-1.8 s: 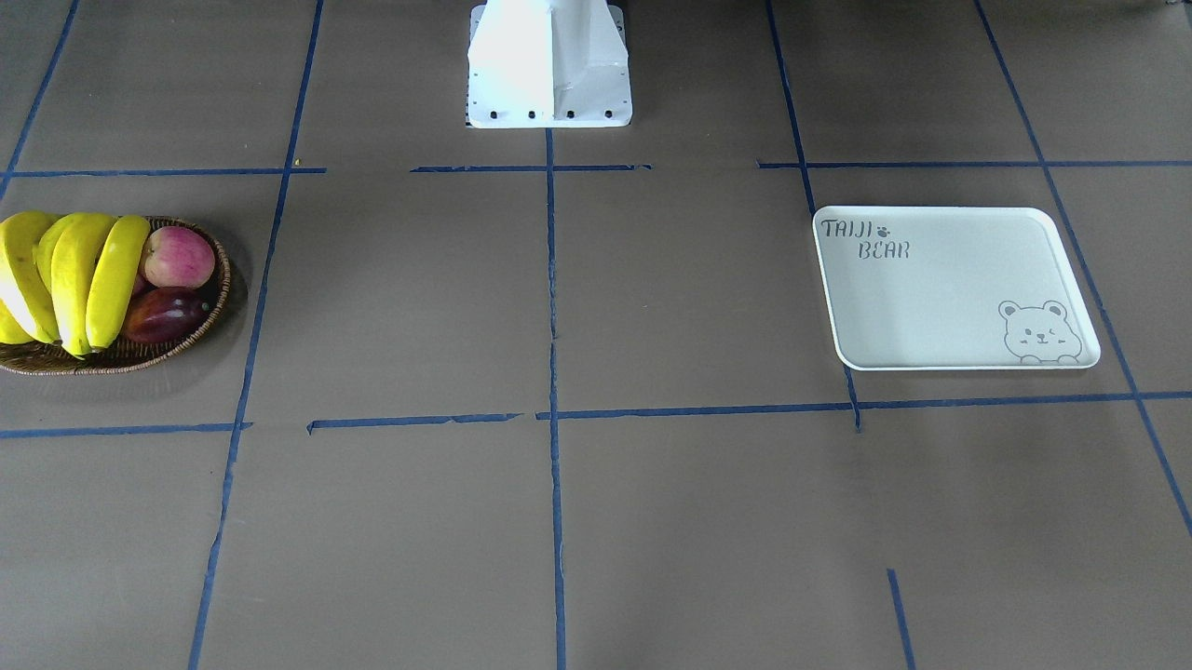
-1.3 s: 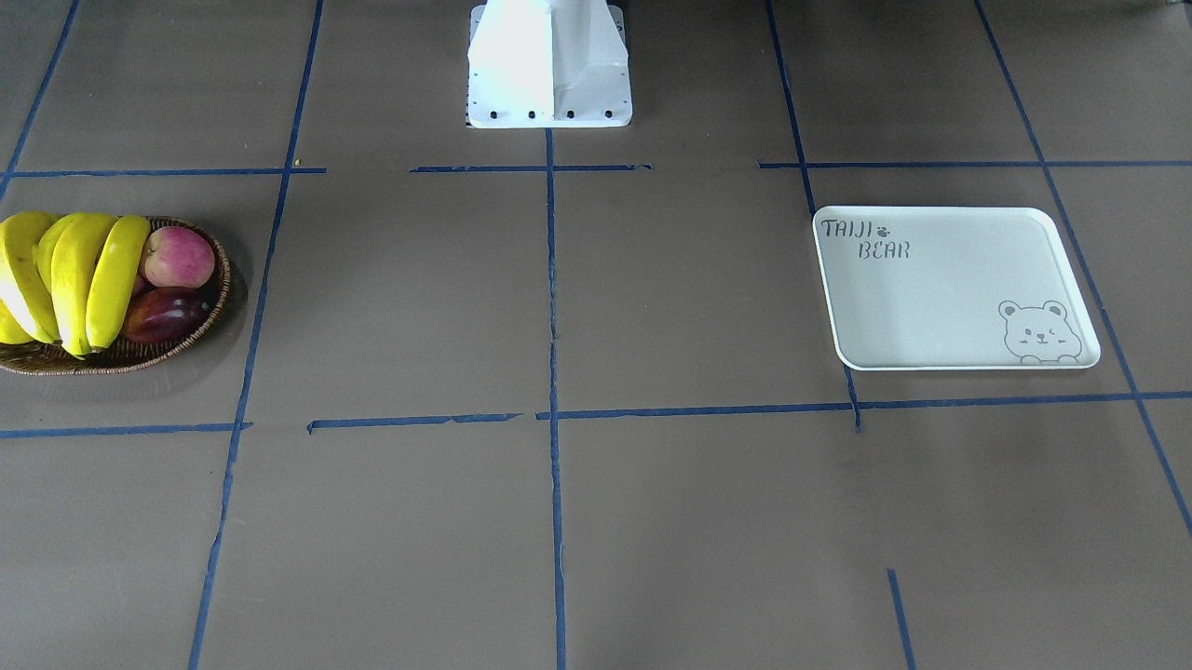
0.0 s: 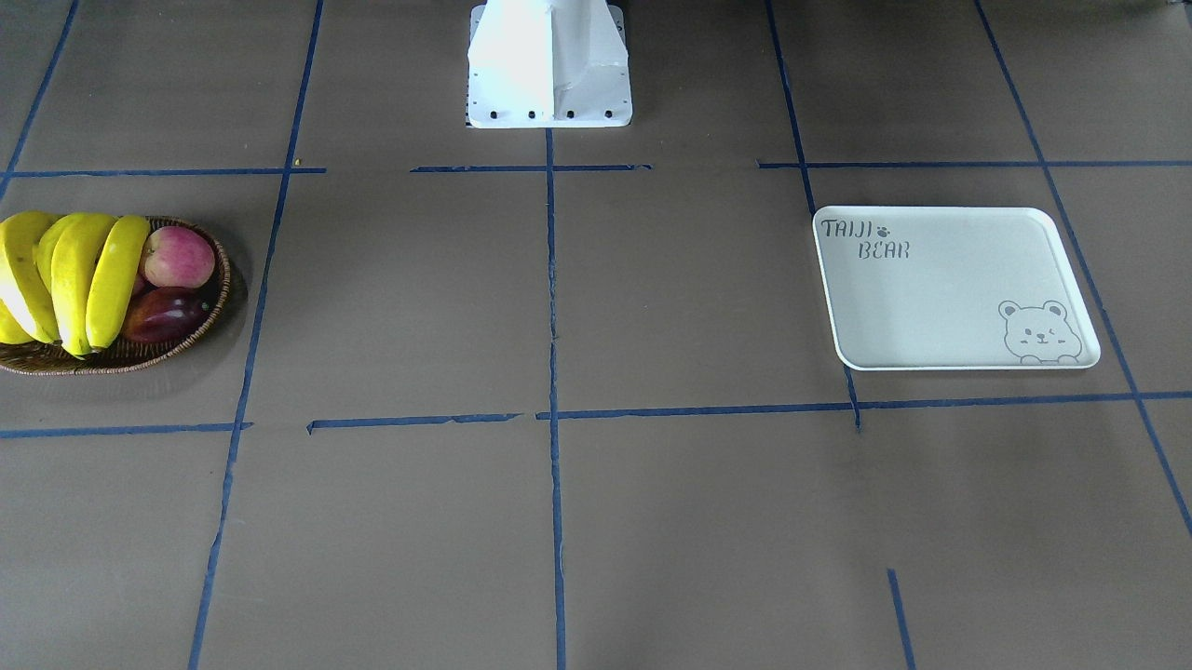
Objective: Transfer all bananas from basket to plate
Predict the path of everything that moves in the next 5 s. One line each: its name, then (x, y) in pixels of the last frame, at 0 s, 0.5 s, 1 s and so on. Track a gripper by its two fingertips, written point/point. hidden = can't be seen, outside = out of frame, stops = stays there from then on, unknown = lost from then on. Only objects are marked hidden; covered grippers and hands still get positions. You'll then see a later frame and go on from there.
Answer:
robot's right gripper: outside outside outside outside outside outside (16, 232)/outside (33, 230)/outside (39, 230)/outside (37, 235)/outside (36, 238)/(9, 244)

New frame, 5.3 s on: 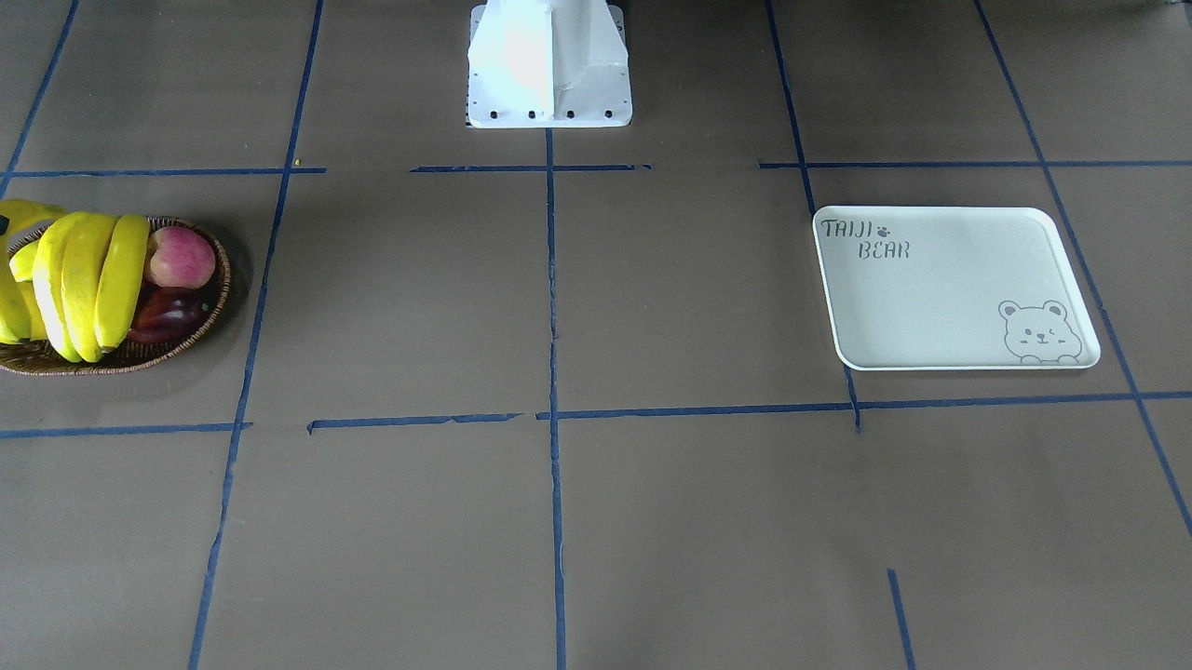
yellow banana: (8, 266) (98, 287) (188, 308) (279, 329) (418, 280) (537, 232) (561, 213) (567, 204) (573, 195) (679, 214) (802, 237)
robot's left gripper: outside outside outside (1140, 284)/(1085, 275) (925, 283)/(878, 275) (709, 251)/(665, 240) (601, 219)/(553, 204) (570, 216)/(522, 201) (552, 220)/(534, 214) (559, 225)/(542, 220) (665, 286)/(646, 288)
robot's right gripper: (6, 228)/outside outside (30, 241)/(5, 255) (280, 281)/(252, 294) (431, 249)/(403, 261) (546, 183)/(518, 195) (562, 167)/(535, 181) (572, 151)/(545, 166) (573, 146)/(545, 162) (585, 121)/(522, 158) (571, 93)/(506, 132)

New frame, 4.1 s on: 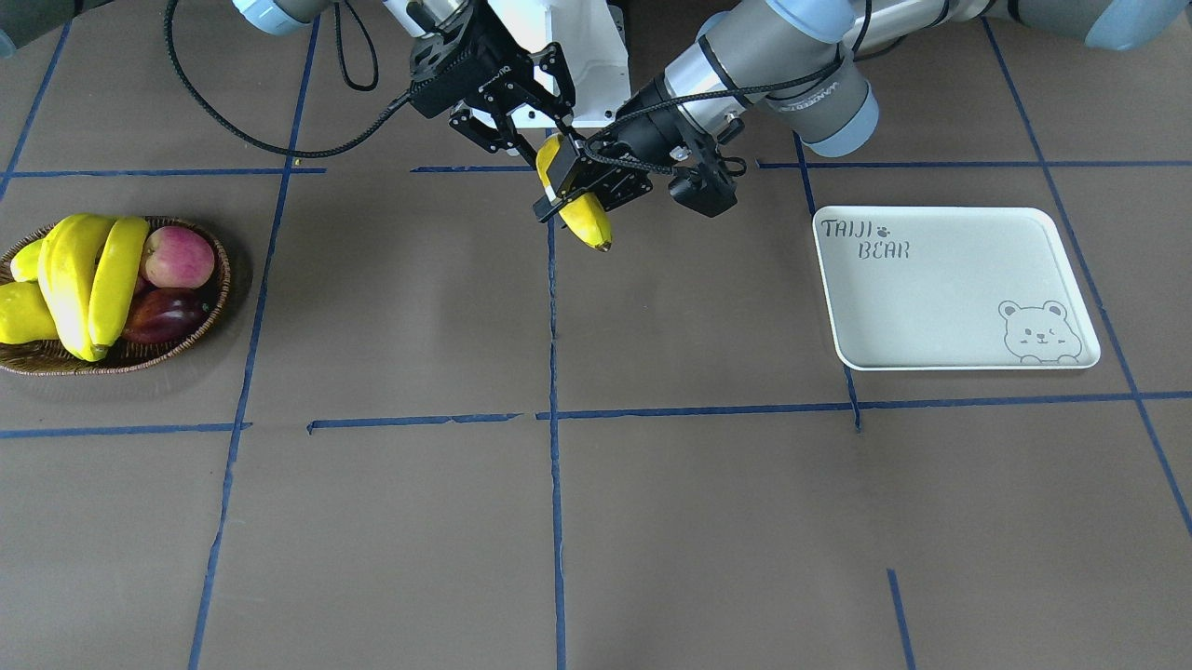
yellow banana: (574, 194) (697, 217) (820, 241) (943, 264) (1014, 262) (1033, 278) (1040, 301) stops
robot's left gripper: (553, 220)/(535, 215) (564, 230)/(547, 225) (697, 293)/(678, 295) (925, 302)/(906, 306) (1013, 288)/(994, 293) (1040, 305)/(1020, 311) (1058, 305)/(1016, 317) (1062, 305)/(1003, 319) (1058, 309)/(997, 321) (1045, 301)/(984, 310) (1026, 290)/(966, 296)
robot's right gripper: (574, 144)/(543, 161) (585, 118)/(522, 156) (566, 91)/(500, 130) (522, 121)/(452, 149) (496, 139)/(424, 162) (491, 144)/(418, 166) (472, 154)/(399, 174) (402, 179)/(330, 191) (278, 198)/(202, 212) (131, 190)/(51, 206) (98, 219)/(28, 235)

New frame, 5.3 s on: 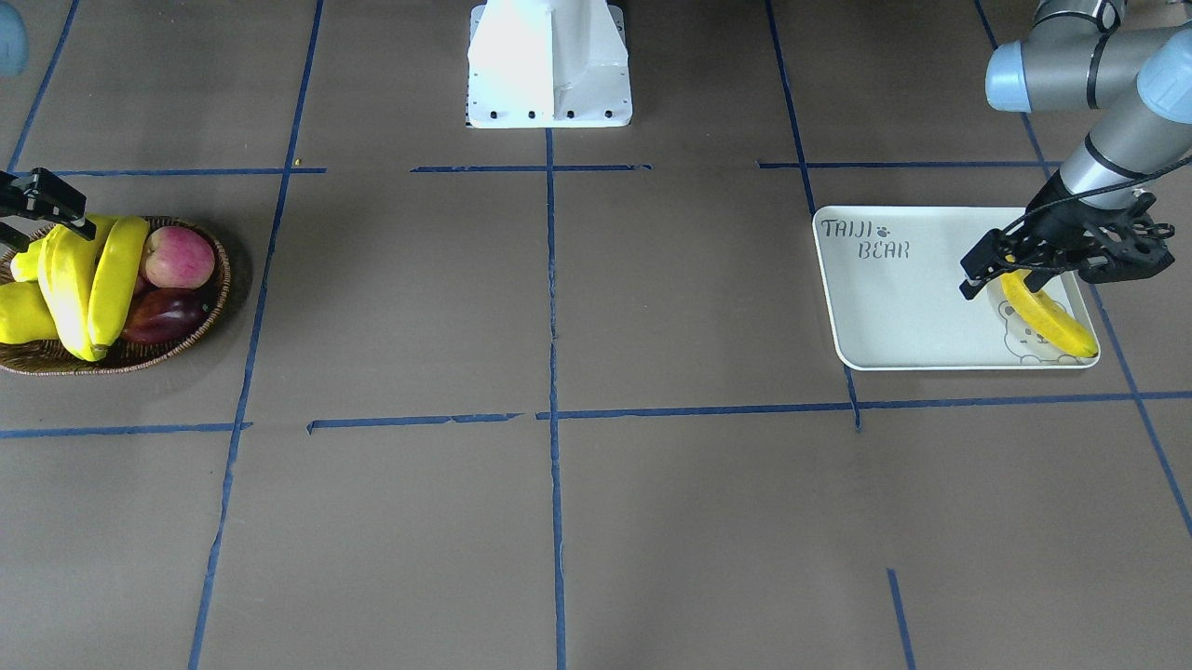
yellow banana: (74, 281) (74, 281) (74, 281) (74, 281) (74, 281) (62, 280) (38, 277) (14, 274) (179, 280) (332, 276) (440, 247)
robot's left gripper: (1025, 290)/(965, 296) (1025, 290)/(965, 296) (1024, 290)/(964, 295) (1024, 290)/(964, 295) (1025, 291)/(965, 296) (1025, 291)/(965, 296) (1025, 291)/(965, 297) (1024, 291)/(964, 297) (1003, 302)/(944, 307) (889, 318)/(834, 325) (750, 280)/(705, 280)
robot's right gripper: (93, 233)/(30, 245) (91, 239)/(34, 249) (92, 241)/(35, 251) (97, 241)/(40, 251) (97, 242)/(47, 251) (91, 244)/(67, 249) (78, 230)/(53, 237) (19, 225)/outside (124, 231)/(97, 243) (354, 219)/(329, 232) (486, 197)/(463, 211)

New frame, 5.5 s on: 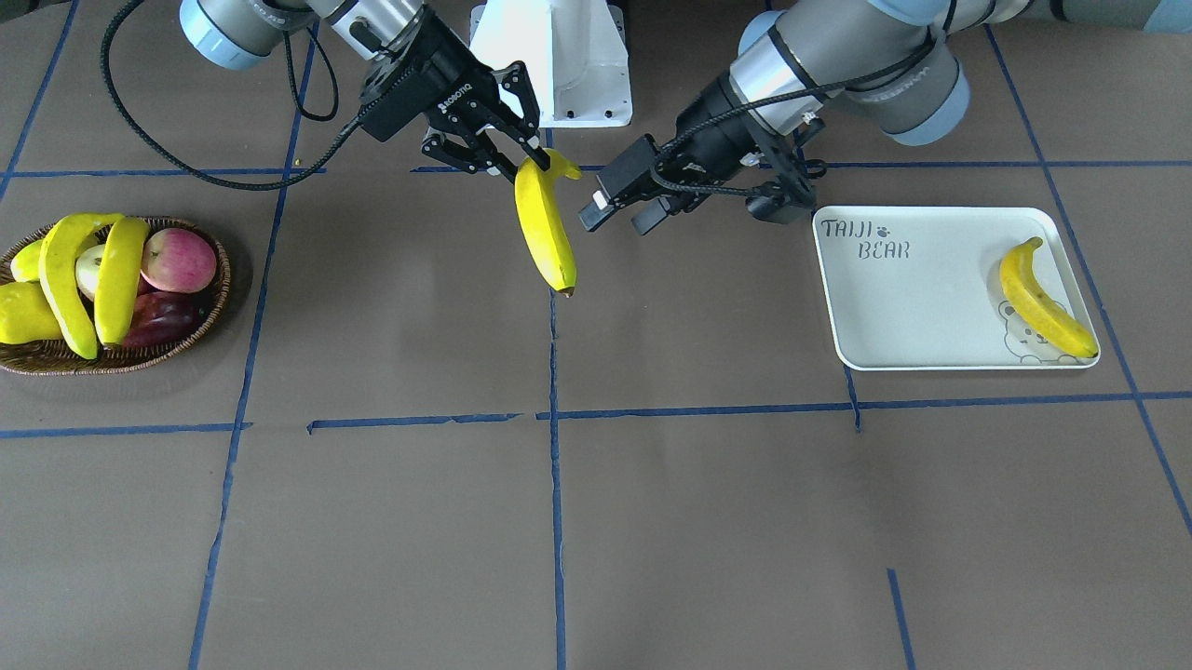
yellow banana: (544, 220) (548, 217) (551, 214) (553, 211) (691, 237) (842, 267) (943, 288) (965, 297) (978, 301) stops
robot's left gripper: (633, 229)/(585, 224) (574, 229)/(523, 223) (551, 233)/(521, 228) (546, 235)/(529, 232) (633, 280)/(615, 282) (866, 320)/(849, 324) (953, 311)/(937, 317) (994, 314)/(976, 320) (1009, 306)/(960, 321) (979, 296)/(926, 307) (960, 297)/(908, 308)
robot's right gripper: (547, 165)/(525, 181) (554, 157)/(532, 173) (553, 156)/(531, 172) (564, 136)/(513, 173) (554, 121)/(494, 166) (460, 172)/(394, 199) (403, 208)/(333, 224) (374, 214)/(304, 227) (319, 218)/(249, 229) (216, 208)/(144, 219) (170, 228)/(96, 232)

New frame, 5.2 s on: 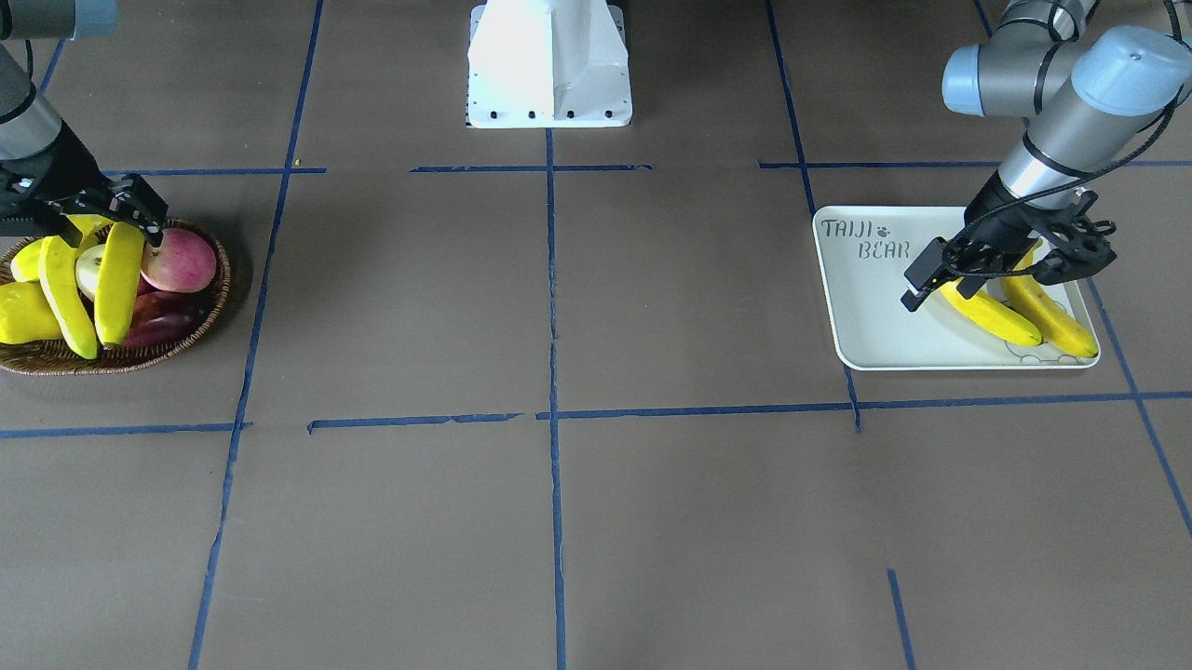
yellow banana: (119, 279) (119, 279) (113, 271) (102, 258) (199, 246) (307, 235) (431, 210) (556, 185) (567, 179) stops
robot's left gripper: (959, 297)/(907, 308) (958, 297)/(907, 308) (956, 299)/(905, 309) (955, 301)/(904, 312) (948, 304)/(896, 314) (871, 303)/(823, 314) (746, 266)/(700, 270) (644, 227)/(591, 221) (581, 203)/(524, 191) (559, 197)/(520, 188) (559, 207)/(536, 203)
robot's right gripper: (158, 241)/(83, 242) (150, 252)/(79, 253) (150, 253)/(109, 254) (137, 231)/(100, 234) (165, 210)/(129, 220) (336, 195)/(304, 209) (509, 181)/(484, 198) (580, 145)/(556, 166) (592, 136)/(568, 157) (592, 134)/(568, 156) (595, 113)/(553, 153)

